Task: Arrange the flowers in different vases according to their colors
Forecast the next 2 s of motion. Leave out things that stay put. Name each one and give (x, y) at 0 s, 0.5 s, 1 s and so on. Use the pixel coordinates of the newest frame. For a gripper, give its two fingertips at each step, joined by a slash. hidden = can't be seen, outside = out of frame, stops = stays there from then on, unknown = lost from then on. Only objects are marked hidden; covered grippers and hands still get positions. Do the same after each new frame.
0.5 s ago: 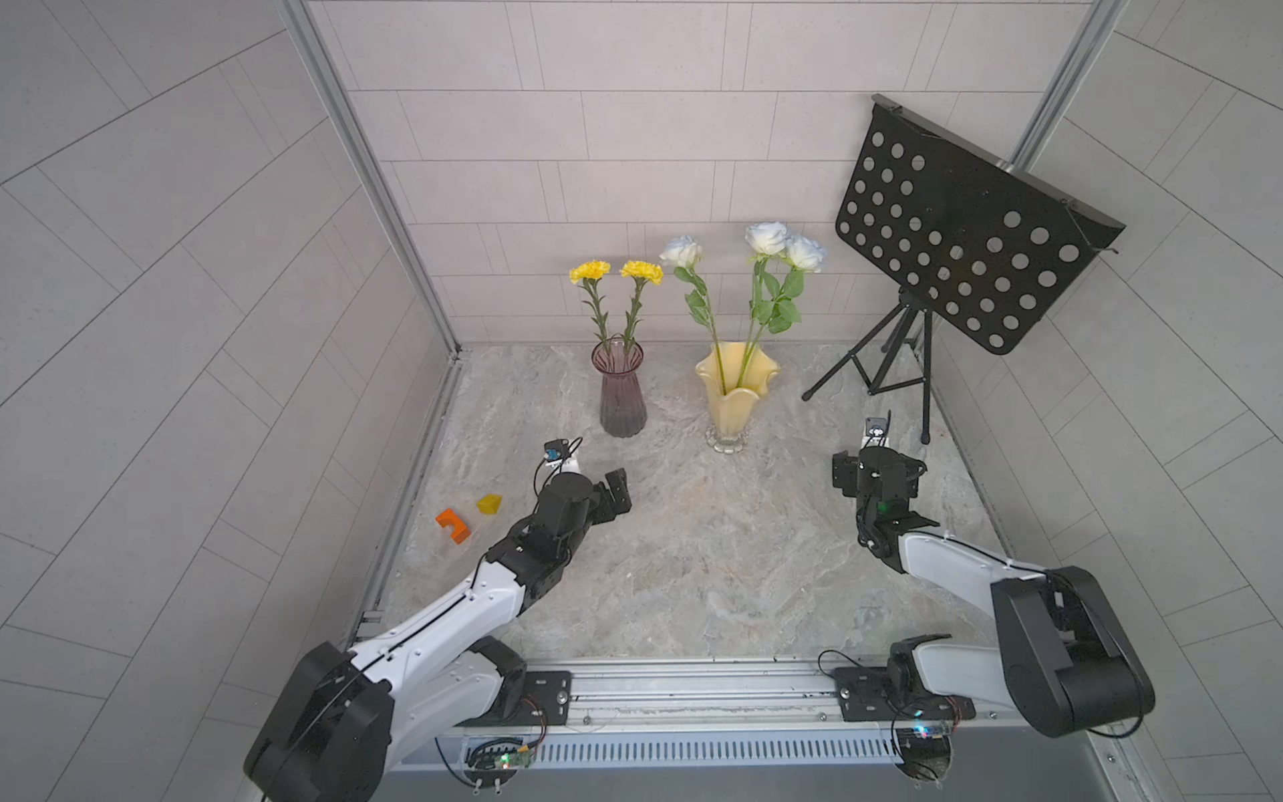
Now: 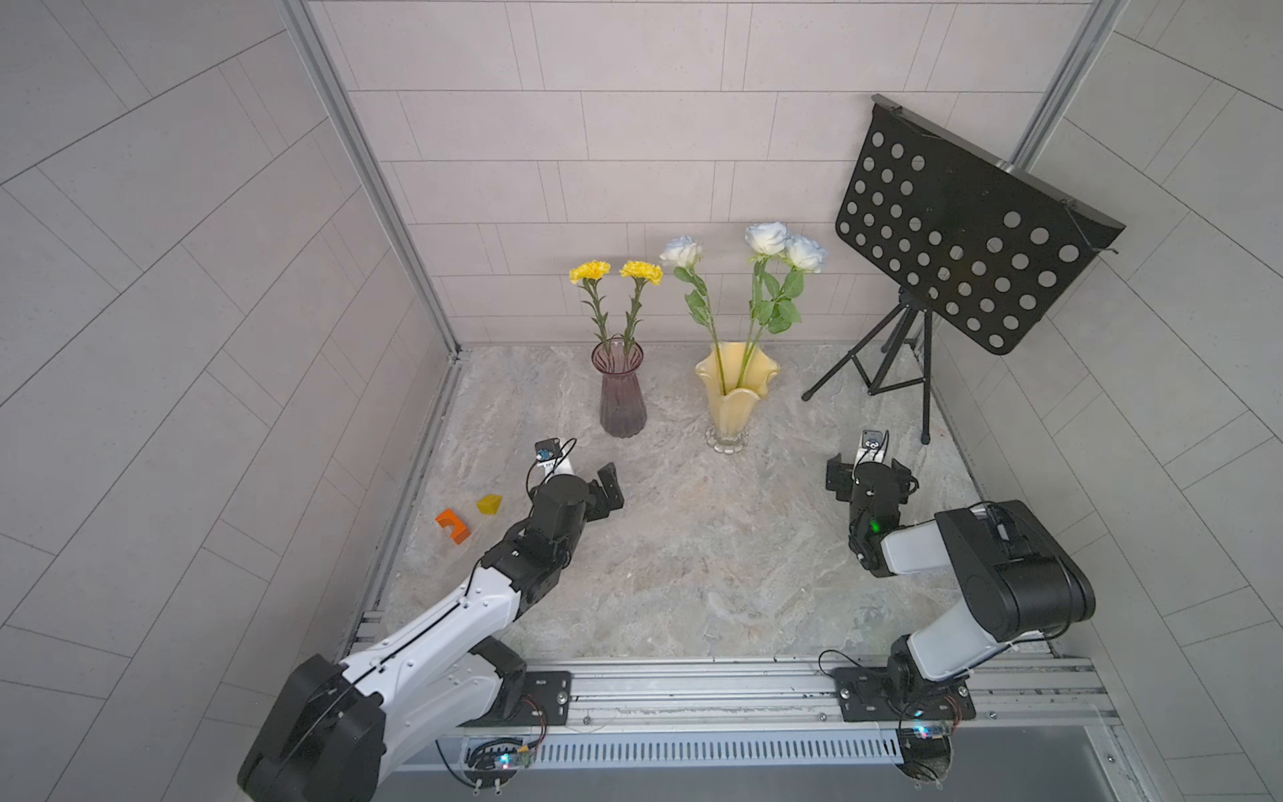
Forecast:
left gripper: (545, 469)/(609, 465) (525, 453)/(590, 445) (500, 458)/(566, 452) (488, 461)/(553, 453) (483, 461)/(547, 449)

